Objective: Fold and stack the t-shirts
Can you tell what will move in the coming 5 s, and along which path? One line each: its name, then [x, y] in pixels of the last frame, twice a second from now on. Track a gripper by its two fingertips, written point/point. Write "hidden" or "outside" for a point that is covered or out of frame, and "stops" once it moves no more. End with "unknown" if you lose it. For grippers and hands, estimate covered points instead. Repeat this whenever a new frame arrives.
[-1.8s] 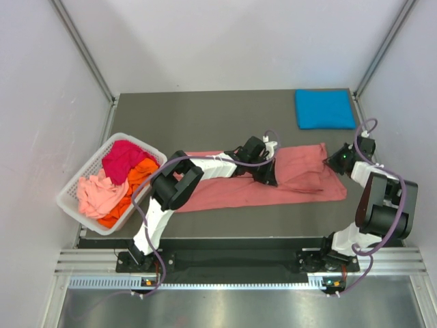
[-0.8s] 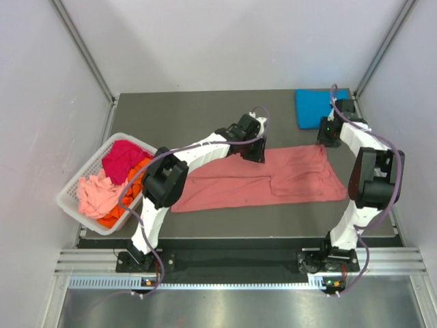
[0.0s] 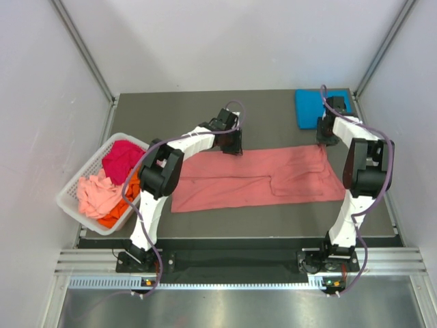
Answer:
robot's right gripper: [319, 145]/[325, 145] [327, 145]/[327, 145] [324, 146]/[326, 147] [326, 147]/[326, 147] [327, 149]/[327, 150] [331, 143]/[332, 146] [326, 141]/[330, 145] [321, 142]/[326, 144] [326, 148]/[326, 148] [329, 149]/[329, 149] [331, 143]/[333, 146]

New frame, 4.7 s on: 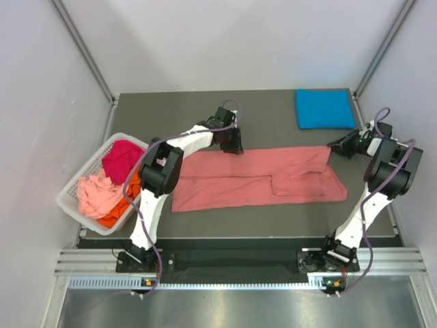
robot's left gripper: [238, 153]/[243, 153] [238, 153]/[243, 153] [238, 153]/[243, 153] [238, 152]/[243, 152] [240, 155]/[247, 154] [265, 184]/[272, 184] [269, 190]/[276, 190] [270, 193]/[277, 193] [272, 193]/[277, 193] [277, 191]/[277, 191] [275, 191]/[275, 191]
robot's right gripper: [328, 146]/[329, 147] [337, 139]/[338, 141] [327, 151]/[327, 151] [326, 154]/[326, 154] [334, 164]/[338, 168] [323, 187]/[326, 190] [321, 190]/[324, 194] [322, 191]/[326, 196] [322, 191]/[324, 194] [322, 192]/[322, 192] [326, 189]/[326, 189]

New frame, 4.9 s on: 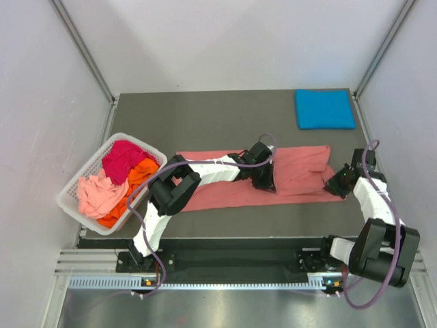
robot's left gripper: [276, 191]/[276, 191] [273, 190]/[273, 190] [273, 191]/[275, 191] [275, 194]/[280, 193] [279, 193]/[279, 193] [277, 191]/[277, 191] [274, 194]/[274, 194] [275, 191]/[275, 191] [273, 182]/[273, 181] [273, 170]/[275, 169] [268, 162]/[271, 161]
robot's right gripper: [325, 189]/[325, 189] [328, 195]/[328, 195] [328, 197]/[328, 197] [328, 197]/[328, 197] [328, 197]/[328, 197] [330, 196]/[330, 196] [326, 196]/[326, 196] [326, 181]/[326, 181] [321, 170]/[321, 170] [323, 164]/[323, 164] [323, 160]/[323, 160]

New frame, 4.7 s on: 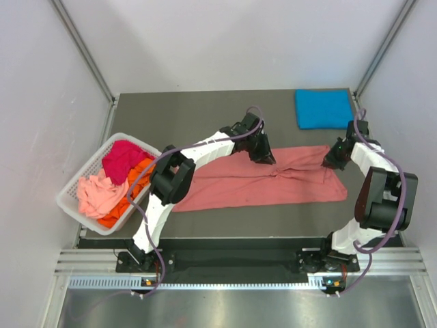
robot's left gripper: [273, 163]/[275, 162] [267, 163]/[270, 163] [273, 165]/[276, 164] [271, 176]/[273, 176] [261, 172]/[264, 172] [226, 156]/[229, 155] [221, 158]/[223, 158] [220, 158]/[223, 157] [220, 158]/[223, 157] [210, 158]/[214, 156] [199, 150]/[204, 150]
robot's right gripper: [323, 165]/[323, 165] [323, 156]/[326, 158] [322, 158]/[323, 159] [319, 175]/[320, 175] [323, 162]/[325, 164] [327, 143]/[331, 145] [326, 148]/[327, 149] [327, 147]/[329, 149] stops

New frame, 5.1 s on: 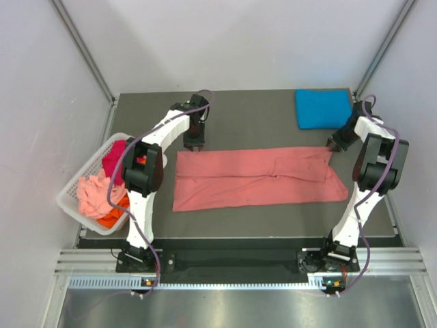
salmon pink t-shirt: [258, 178] [258, 178] [258, 178] [254, 177] [247, 174] [239, 172] [231, 170] [223, 169] stops
robot's left gripper: [193, 150]/[198, 150] [181, 150]/[188, 151] [182, 155]/[182, 155] [179, 157]/[179, 157] [171, 162]/[171, 162] [171, 169]/[171, 169] [168, 181]/[168, 181] [168, 192]/[168, 192] [164, 199]/[166, 199] [159, 177]/[163, 177] [202, 193]/[205, 193]
robot's right gripper: [328, 147]/[331, 150] [329, 146]/[332, 149] [326, 146]/[326, 147] [317, 140]/[317, 140] [298, 127]/[298, 127] [275, 121]/[275, 121] [256, 111]/[256, 111] [241, 99]/[241, 99] [237, 91]/[241, 94] [248, 96]/[258, 101] [269, 109]/[274, 112]

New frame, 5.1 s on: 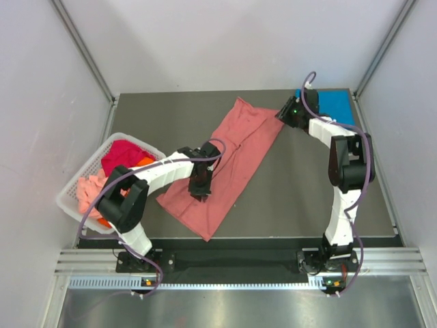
salmon pink t-shirt: [221, 167] [221, 167] [230, 165] [238, 163] [238, 163] [238, 163] [238, 163] [240, 165] [246, 169] stops
robot's left gripper: [202, 200]/[204, 200] [207, 212]/[210, 212] [210, 213]/[213, 214] [255, 191]/[259, 192] [201, 169]/[206, 169] [193, 187]/[198, 187] [195, 189]/[199, 189] [202, 192]/[207, 192] [209, 210]/[215, 210] [212, 217]/[215, 217] [209, 217]/[212, 217]
robot's right gripper: [275, 116]/[280, 119] [280, 123]/[284, 126] [284, 119]/[284, 119] [284, 98]/[285, 99] [283, 126]/[289, 131] [257, 201]/[265, 205] [246, 221]/[253, 224] [254, 224]/[254, 224] [278, 233]/[282, 234] [256, 218]/[260, 219] [232, 219]/[236, 220]

